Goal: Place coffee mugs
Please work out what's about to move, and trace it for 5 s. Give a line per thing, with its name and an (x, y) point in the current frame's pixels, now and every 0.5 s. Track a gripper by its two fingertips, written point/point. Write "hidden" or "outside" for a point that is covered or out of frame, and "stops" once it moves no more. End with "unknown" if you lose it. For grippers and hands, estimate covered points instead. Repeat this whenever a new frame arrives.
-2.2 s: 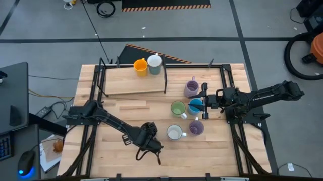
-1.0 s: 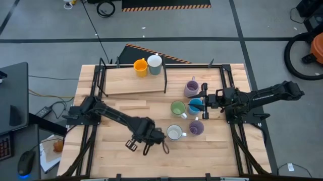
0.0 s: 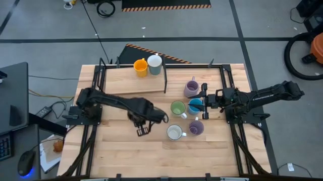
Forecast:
dark gray-green mug: (135, 115) (128, 98) (125, 84) (121, 71) (121, 66) (123, 67) (125, 68) stops
robot's left gripper: (137, 121)/(137, 122) (131, 104)/(132, 105) (126, 85)/(126, 86) (123, 72)/(124, 72) (125, 69)/(126, 70) (126, 69)/(126, 70) (128, 70)/(129, 71) (129, 69)/(130, 71) (129, 69)/(131, 72) (128, 69)/(130, 72) (137, 75)/(138, 78)

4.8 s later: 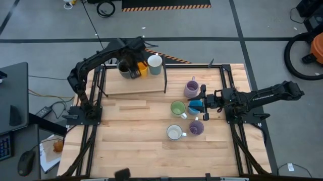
white patterned mug: (175, 133) (175, 133) (175, 133) (175, 133) (175, 133) (174, 132) (169, 131) (163, 130) hidden hidden hidden
robot's left gripper: (135, 68)/(136, 71) (146, 91)/(146, 94) (164, 105)/(162, 109) (169, 124)/(166, 126) (171, 132)/(166, 135) (170, 132)/(165, 133) (167, 131)/(166, 132) (157, 136)/(157, 137) (139, 119)/(139, 120) (121, 102)/(121, 103) (116, 88)/(116, 88)

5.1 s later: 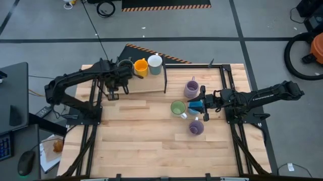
white patterned mug: hidden (112, 79) (111, 75) (112, 70) (112, 70) (112, 73) (111, 73) (111, 73) (112, 72) stops
robot's left gripper: (114, 88)/(114, 88) (111, 86)/(111, 87) (110, 81)/(110, 82) (107, 77)/(107, 77) (110, 76)/(110, 77) (109, 78)/(109, 79) (111, 73)/(111, 78) (112, 74)/(111, 77) (112, 74)/(111, 76) (111, 71)/(110, 75) (110, 70)/(110, 73)

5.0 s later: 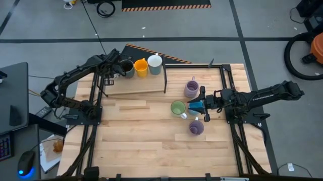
robot's left gripper: (110, 70)/(110, 73) (111, 68)/(111, 72) (109, 68)/(110, 72) (109, 69)/(109, 73) (109, 70)/(109, 72) (107, 69)/(107, 71) (106, 69)/(106, 71) (107, 68)/(107, 72) (110, 69)/(110, 73) (139, 84)/(139, 88) (148, 87)/(148, 91)
robot's right gripper: (188, 108)/(188, 103) (188, 108)/(188, 103) (188, 108)/(188, 103) (188, 108)/(188, 103) (188, 108)/(188, 103) (188, 108)/(188, 103) (188, 108)/(188, 103) (188, 108)/(188, 103) (188, 108)/(188, 103) (187, 106)/(187, 100) (182, 110)/(182, 105)

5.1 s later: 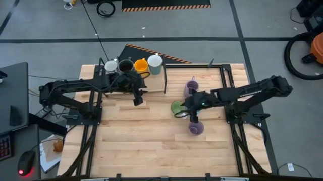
robot's left gripper: (147, 88)/(148, 92) (146, 92)/(147, 96) (146, 94)/(147, 98) (146, 94)/(147, 98) (146, 94)/(147, 98) (151, 100)/(152, 105) (155, 104)/(155, 108) (164, 104)/(165, 108) (175, 110)/(174, 117) stops
robot's right gripper: (181, 111)/(181, 106) (187, 116)/(186, 110) (190, 117)/(189, 111) (188, 120)/(186, 115) (181, 124)/(180, 118) (187, 120)/(185, 114) (187, 115)/(187, 110) (191, 110)/(191, 104) (192, 108)/(192, 102) stops

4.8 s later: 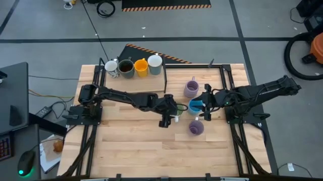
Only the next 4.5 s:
white mug with green interior: (175, 111) (176, 111) (175, 110) (168, 109) hidden hidden (154, 79) stops
robot's left gripper: (176, 111)/(175, 117) (176, 112)/(175, 118) (174, 112)/(173, 117) (169, 115)/(168, 116) (151, 104)/(151, 104) (152, 89)/(151, 90) (154, 84)/(153, 85) (154, 85)/(153, 86) (154, 86)/(153, 87) (154, 82)/(153, 85)

